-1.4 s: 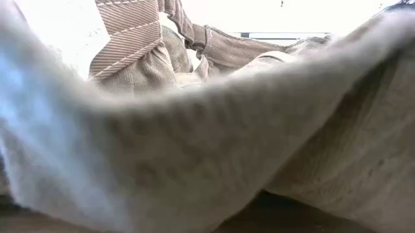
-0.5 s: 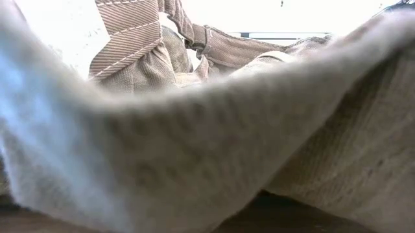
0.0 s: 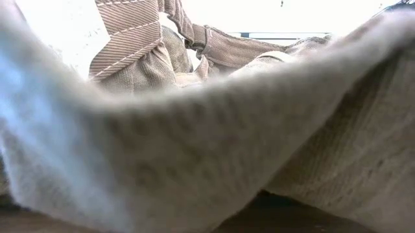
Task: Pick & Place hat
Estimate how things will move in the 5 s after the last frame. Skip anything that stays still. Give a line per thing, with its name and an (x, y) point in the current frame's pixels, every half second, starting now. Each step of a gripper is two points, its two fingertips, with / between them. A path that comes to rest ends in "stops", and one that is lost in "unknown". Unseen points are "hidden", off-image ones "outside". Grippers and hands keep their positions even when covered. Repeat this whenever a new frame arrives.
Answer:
beige baseball cap: (195, 116) (195, 116) (195, 116) (195, 116) (195, 116) (195, 116) (193, 117) (190, 119) (199, 37) (234, 3) (262, 63)
robot's right gripper: (344, 46)/(330, 55) (344, 46)/(330, 55) (344, 44)/(330, 56) (331, 47)/(329, 66) (339, 28)/(336, 48) (372, 33)/(372, 56) (409, 1)/(384, 68) outside/(402, 107) outside outside (279, 59)/(280, 59)

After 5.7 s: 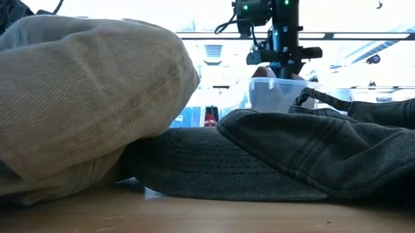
beige baseball cap: (274, 96) (272, 109) (272, 112) stops
beige baseball cap: (84, 93) (84, 93) (84, 93) (84, 93) (84, 93) (84, 93) (84, 69) (93, 103) (94, 117) (96, 100) (141, 52)
beige baseball cap: (45, 157) (45, 157) (45, 157) (45, 157) (45, 157) (45, 157) (47, 157) (44, 161) hidden (37, 150) (43, 143)
dark grey baseball cap: (292, 155) (292, 155) (292, 155) (292, 155) (292, 155) (292, 155) (294, 155) (296, 154) (292, 153) (276, 155) (275, 155)
robot's left gripper: (106, 65)/(100, 57) (107, 54)/(101, 43) (106, 46)/(102, 30) (108, 46)/(106, 29) (54, 43)/(51, 26) outside outside outside outside outside outside
robot's right gripper: (285, 92)/(285, 91) (273, 89)/(276, 89) (265, 75)/(274, 76) (231, 24)/(237, 37) (220, 24)/(229, 42) (163, 52)/(179, 73) (157, 102)/(178, 122) (158, 111)/(180, 131) (150, 109)/(172, 129) (144, 52)/(161, 72) outside

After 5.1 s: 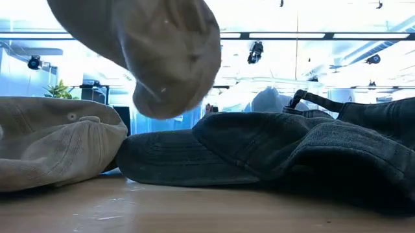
beige baseball cap: (147, 45) (189, 40) (207, 47) (223, 48) (243, 52) (263, 55) (269, 55) (264, 51) (260, 47) (279, 65) (291, 87)
robot's left gripper: outside outside outside outside (159, 4)/(159, 0) outside (116, 30)/(119, 21) (115, 32)/(119, 23) (133, 12)/outside (162, 11)/outside (167, 17)/(172, 2)
robot's right gripper: outside outside outside outside outside (240, 20)/(241, 21) (244, 50)/(244, 50) (237, 37)/(238, 37) (242, 38)/(242, 38) (271, 54)/(271, 53) (286, 88)/(285, 88)

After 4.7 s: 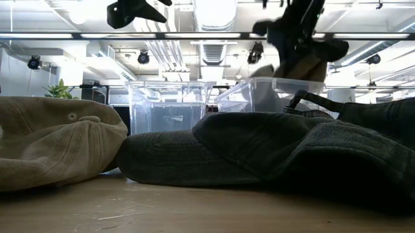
beige baseball cap: (289, 83) (292, 89) (295, 91) (298, 90) (301, 92) stops
beige baseball cap: (44, 142) (44, 142) (44, 142) (44, 142) (44, 142) (44, 142) (58, 143) (66, 143) (79, 146) (104, 152) (141, 146)
dark grey baseball cap: (275, 155) (275, 155) (275, 155) (275, 155) (275, 155) (275, 155) (292, 154) (302, 153) (324, 153) (355, 153) (387, 143)
dark grey cap with buckle strap: (362, 129) (362, 129) (364, 129) (366, 128) (366, 128) (366, 128) (371, 129) (376, 129) (385, 129) (399, 129) (411, 129)
clear plastic bin: (270, 116) (273, 116) (276, 116) stops
robot's left gripper: (165, 16)/(170, 1) (167, 17)/(173, 2) (165, 22)/(171, 8) (132, 52)/(136, 39) outside outside outside outside outside/(5, 85) (51, 105)/(60, 67) (91, 56)/(92, 46)
robot's right gripper: (284, 76)/(283, 76) (282, 89)/(281, 89) (291, 89)/(279, 86) (266, 45)/(261, 45) (251, 14)/(250, 28) (252, 23)/(251, 41) (247, 10)/(246, 31) (239, 38)/(239, 58) (198, 46)/(200, 71) (187, 69)/(188, 96) (179, 63)/(180, 87)

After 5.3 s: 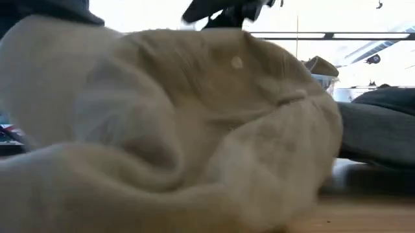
beige baseball cap: (169, 133) (185, 58) (198, 37) (210, 49) (214, 52) (213, 51) (218, 47) (223, 42) (234, 33) (277, 30) (286, 57)
dark grey baseball cap: (409, 129) (362, 144) (344, 151) stops
robot's left gripper: (102, 19)/(102, 18) outside outside outside outside outside outside outside outside outside (135, 11)/outside
robot's right gripper: (185, 21)/(187, 44) outside outside outside outside outside outside outside outside (257, 3)/(257, 3) (270, 55)/(270, 55)

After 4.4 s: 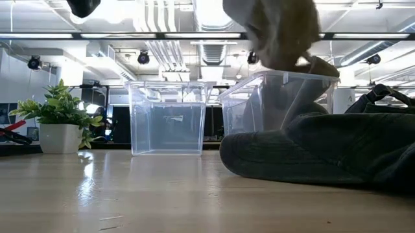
beige baseball cap: (272, 116) (272, 116) (272, 116) (269, 116) (265, 116) (262, 115) (261, 115) (261, 115) (249, 117) stops
beige baseball cap: (301, 92) (301, 94) (301, 97) (299, 97) (296, 96) (295, 96) (293, 96) (292, 96) (267, 101) (261, 102) (261, 102)
beige baseball cap: (275, 25) (284, 52) (294, 79) (294, 81) (292, 76) (290, 74) (288, 76) (287, 77) (266, 84) (261, 85) (261, 85)
dark grey baseball cap: (344, 151) (344, 151) (344, 151) (344, 151) (344, 151) (344, 151) (344, 151) (344, 151) (344, 151) (344, 151) (318, 162)
clear plastic bin: (278, 115) (278, 115) (278, 115) (277, 114) (275, 113) (273, 113) (272, 113) (271, 113) (254, 117) (250, 118) (250, 118)
robot's left gripper: outside (135, 9)/outside (130, 24)/(133, 10) (128, 28)/(131, 15) (127, 28)/(130, 14) (127, 27)/(130, 13) (127, 27)/(130, 13) (127, 27)/(130, 13) (125, 27)/(128, 12) (125, 27)/(127, 12) (93, 49)/(94, 31)
robot's right gripper: outside (269, 48)/(269, 48) (287, 80)/(287, 80) (278, 86)/(275, 85) (272, 70)/(261, 67) (286, 49)/(272, 52) outside (299, 53)/(305, 66) (235, 70)/(245, 77) (400, 28)/(383, 58) (278, 150)/(273, 152)

